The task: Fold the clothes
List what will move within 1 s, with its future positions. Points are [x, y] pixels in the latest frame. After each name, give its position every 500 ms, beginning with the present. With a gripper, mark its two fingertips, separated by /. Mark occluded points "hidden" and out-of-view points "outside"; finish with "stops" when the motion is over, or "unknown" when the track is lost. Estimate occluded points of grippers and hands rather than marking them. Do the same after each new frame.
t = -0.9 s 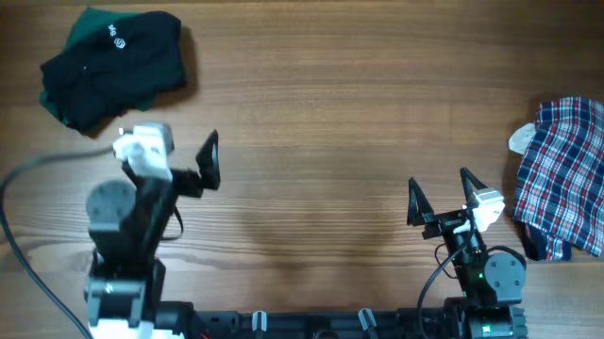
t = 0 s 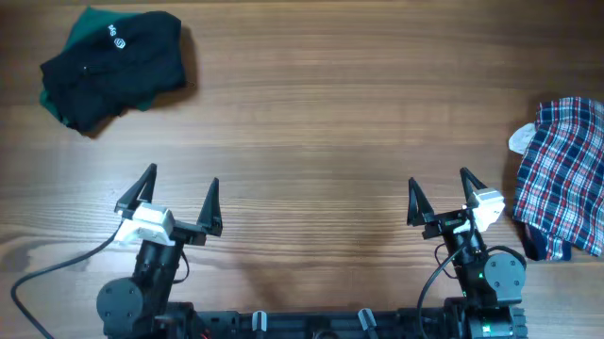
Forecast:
robot's left gripper: [155, 164]/[212, 176] [162, 166]/[216, 177] [174, 176]/[223, 185]

